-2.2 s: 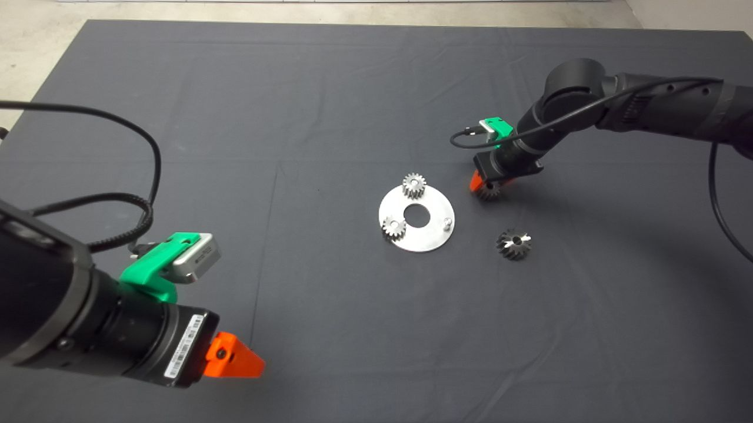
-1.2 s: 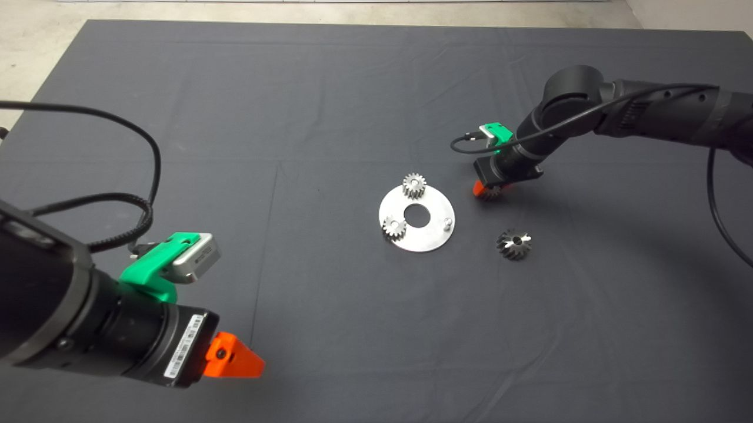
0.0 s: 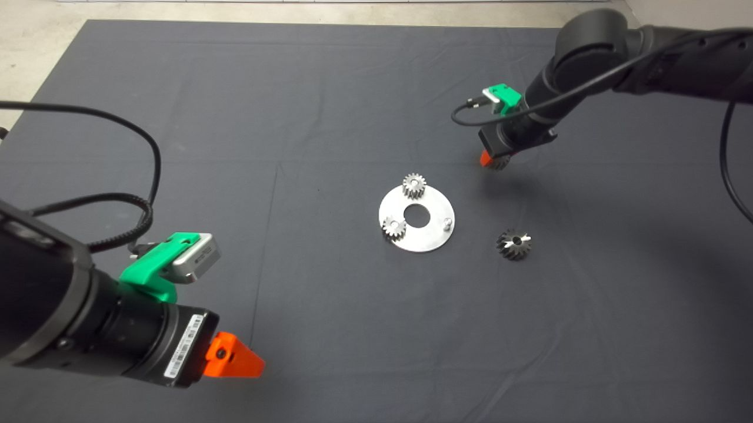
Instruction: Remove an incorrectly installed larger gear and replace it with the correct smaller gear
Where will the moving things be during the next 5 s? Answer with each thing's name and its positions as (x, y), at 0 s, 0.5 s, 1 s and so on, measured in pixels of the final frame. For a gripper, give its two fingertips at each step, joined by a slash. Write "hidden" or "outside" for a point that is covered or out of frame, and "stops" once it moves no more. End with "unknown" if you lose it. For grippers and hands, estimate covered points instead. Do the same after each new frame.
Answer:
small silver gear: (498, 160) (482, 186) (474, 192) (462, 198) (459, 206) (453, 209) (450, 216) stops
robot's right gripper: (486, 165)/(504, 160) (472, 189)/(489, 181) (464, 194)/(482, 186) (452, 200)/(470, 192) (449, 208)/(466, 200) (444, 212)/(461, 204) (440, 216)/(457, 208) stops

